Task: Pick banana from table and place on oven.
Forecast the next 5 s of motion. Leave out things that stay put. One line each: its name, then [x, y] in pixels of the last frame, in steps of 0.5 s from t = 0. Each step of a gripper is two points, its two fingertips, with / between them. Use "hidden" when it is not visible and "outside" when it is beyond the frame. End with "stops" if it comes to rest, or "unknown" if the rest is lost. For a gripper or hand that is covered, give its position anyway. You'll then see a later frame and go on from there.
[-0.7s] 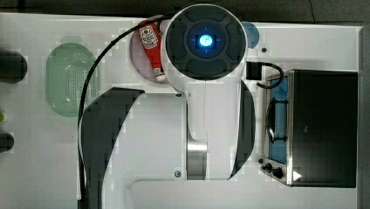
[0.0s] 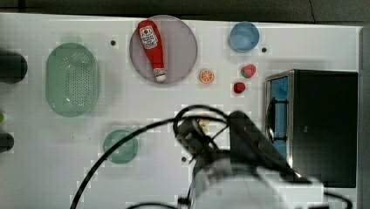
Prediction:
peeled toy banana: [196, 126] [196, 126] [196, 126] [196, 126] [196, 126] [194, 124] [195, 119] [217, 114] [271, 119] [320, 127] hidden
gripper: [228, 167]/[196, 130] [220, 132]/[199, 106] [206, 135]/[188, 115] [206, 135]/[191, 117] [203, 134]/[192, 121] [199, 126]/[192, 117] [202, 132]/[194, 124] [224, 120]/[213, 105] [289, 127]/[279, 112] [337, 138]/[327, 128] [354, 143]/[330, 125]

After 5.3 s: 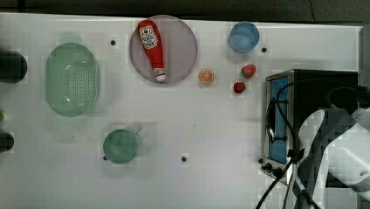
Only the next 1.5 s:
gripper: [351, 139]/[323, 120] [325, 135]/[295, 113] [245, 117]/[214, 89] [195, 131]/[165, 105]

